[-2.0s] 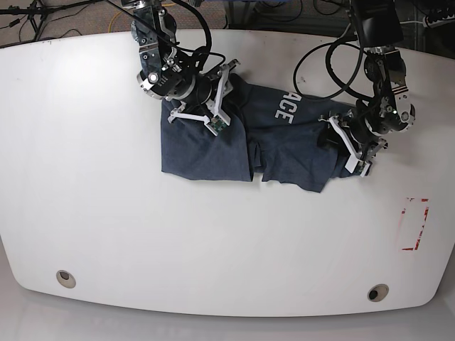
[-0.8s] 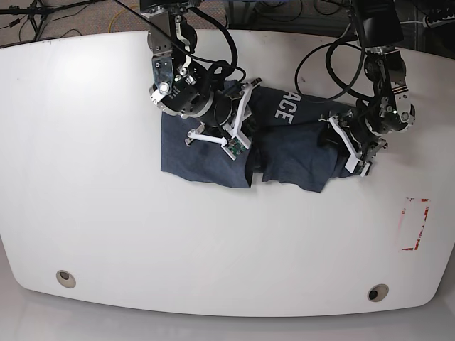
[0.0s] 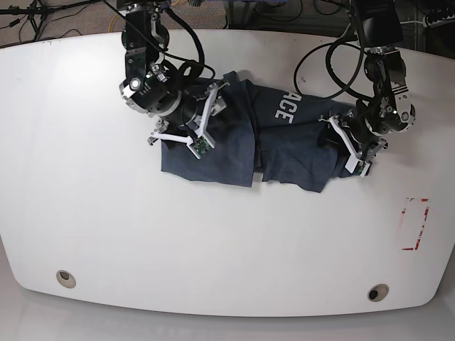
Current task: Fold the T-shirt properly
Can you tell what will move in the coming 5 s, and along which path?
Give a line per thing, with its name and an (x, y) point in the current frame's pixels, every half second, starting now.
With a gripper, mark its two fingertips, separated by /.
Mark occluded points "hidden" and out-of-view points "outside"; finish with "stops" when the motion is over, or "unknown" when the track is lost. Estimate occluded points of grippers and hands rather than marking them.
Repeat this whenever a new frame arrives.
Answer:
robot's left gripper: (338, 152)/(320, 146) (338, 152)/(320, 145) (338, 152)/(320, 145) (338, 152)/(320, 145) (338, 152)/(320, 145) (338, 152)/(320, 145) (340, 150)/(322, 144) (340, 150)/(322, 144) (340, 150)/(322, 143) (340, 151)/(321, 143) (380, 168)/(352, 165)
robot's right gripper: (224, 124)/(201, 140) (238, 97)/(217, 114) (244, 108)/(222, 122) (255, 92)/(234, 108) (248, 98)/(244, 101) (252, 109)/(251, 110) (274, 105)/(258, 118) (260, 116)/(244, 131) (213, 152)/(210, 155) (216, 133)/(213, 135) (216, 134)/(213, 136)

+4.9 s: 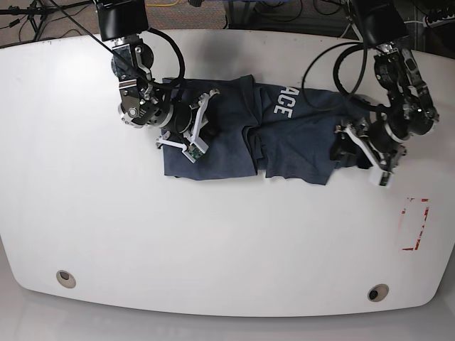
navy T-shirt with white lettering: (259, 131) (260, 131) (260, 130) (260, 129) (256, 132) (243, 133) (226, 131) (215, 128) (207, 126) stops
robot's left gripper: (365, 171)/(341, 166) (383, 153)/(361, 155) (366, 150)/(346, 152) (339, 144)/(335, 143) (337, 163)/(333, 161) (286, 155)/(282, 151) (250, 161)/(246, 157) (217, 160)/(213, 155) stops
robot's right gripper: (216, 134)/(213, 136) (216, 132)/(214, 135) (217, 132)/(214, 134) (217, 132)/(214, 135) (217, 132)/(214, 134) (217, 132)/(214, 134) (217, 132)/(214, 134) (215, 132)/(212, 134) (177, 148)/(174, 150) (157, 133)/(153, 135) (153, 115)/(150, 117)

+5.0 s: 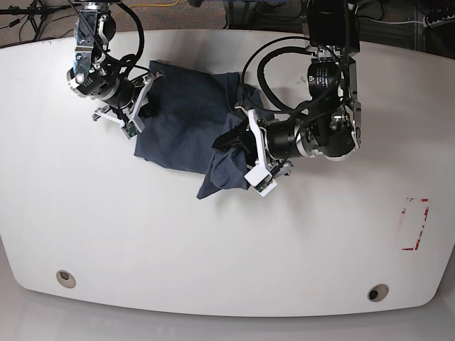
navy T-shirt with white lettering: (204, 124) (210, 130) (212, 127) (213, 126) (215, 126) (218, 126) stops
robot's left gripper: (220, 159)/(216, 154) (210, 153)/(205, 148) (194, 141)/(190, 137) (193, 138)/(189, 134) (192, 154)/(177, 136) (168, 183)/(156, 164) (266, 204)/(251, 190) (286, 173)/(272, 162) (295, 164)/(280, 152) (300, 164)/(285, 153) (304, 164)/(289, 152)
robot's right gripper: (153, 115)/(150, 117) (170, 119)/(167, 120) (182, 118)/(179, 119) (183, 118)/(180, 119) (183, 118)/(180, 119) (183, 118)/(180, 119) (180, 115)/(177, 117) (174, 129)/(171, 132) (161, 130)/(130, 146) (136, 139)/(106, 146) (179, 130)/(154, 137)

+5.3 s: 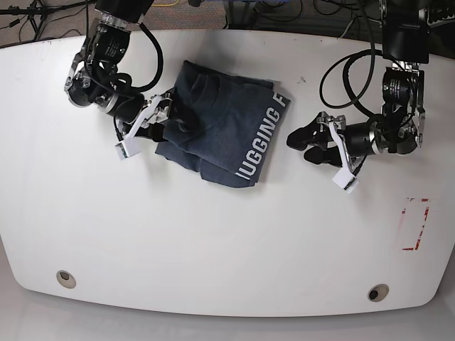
navy T-shirt with white lettering: (220, 125) (220, 125) (210, 127) (200, 130) (192, 131) (187, 129) (184, 129) (184, 129) (183, 129) (183, 129) (187, 130)
robot's left gripper: (305, 163)/(290, 151) (308, 160)/(294, 149) (308, 159)/(294, 148) (308, 155)/(294, 144) (311, 152)/(295, 140) (304, 158)/(289, 146) (275, 170)/(259, 154) (295, 172)/(278, 158) (317, 171)/(299, 158) (318, 166)/(299, 154) (316, 166)/(298, 154)
robot's right gripper: (193, 133)/(169, 141) (194, 132)/(179, 135) (181, 139)/(178, 140) (168, 149)/(166, 150) (149, 146)/(147, 147) (136, 135)/(110, 144) (140, 147)/(114, 161) (191, 168)/(182, 174) (214, 158)/(206, 164) (191, 144)/(184, 149) (199, 147)/(193, 152)

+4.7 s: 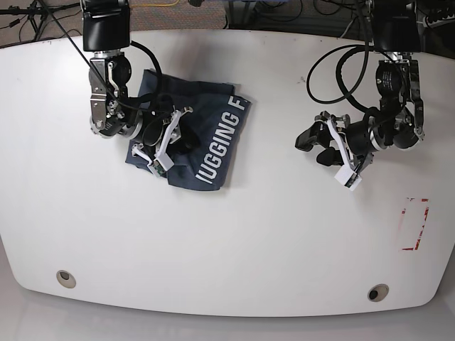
navy T-shirt with white lettering: (186, 130) (187, 129) (186, 128) (186, 128) (191, 129) (204, 133) (235, 144) (261, 147) (260, 151) (256, 153) (256, 153)
robot's left gripper: (317, 166)/(299, 154) (313, 167)/(295, 154) (262, 174)/(245, 156) (194, 194)/(179, 170) (200, 174)/(185, 154) (236, 171)/(220, 154) (290, 162)/(270, 150) (335, 142)/(313, 135) (324, 168)/(302, 161) (325, 201)/(302, 191) (390, 204)/(366, 198)
robot's right gripper: (197, 146)/(190, 150) (192, 145)/(185, 151) (150, 162)/(141, 168) (158, 124)/(149, 129) (162, 106)/(154, 111) (168, 106)/(161, 110) (182, 138)/(175, 143) (204, 155)/(197, 162) (208, 157)/(202, 164) (206, 174)/(184, 196) (252, 152)/(226, 178)

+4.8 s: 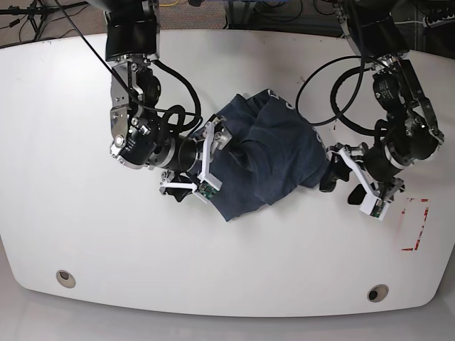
navy T-shirt with white lettering: (256, 153) (257, 153) (257, 153) (257, 155) (253, 158) (233, 163) (216, 169) (209, 174) (204, 179) stops
robot's left gripper: (354, 206)/(330, 196) (413, 195)/(389, 190) (422, 188)/(398, 183) (421, 188)/(397, 183) (410, 183)/(387, 178) (399, 184)/(376, 177) (387, 184)/(365, 175) (376, 178)/(354, 168) (366, 172)/(344, 160) (323, 176)/(302, 160) (275, 208)/(256, 187)
robot's right gripper: (240, 157)/(213, 185) (260, 154)/(235, 176) (269, 142)/(244, 160) (265, 156)/(263, 157) (257, 174)/(254, 177) (219, 177)/(216, 180) (194, 186)/(191, 188) (187, 196)/(184, 198) (188, 197)/(169, 209) (170, 215)/(134, 236) (191, 172)/(158, 194)

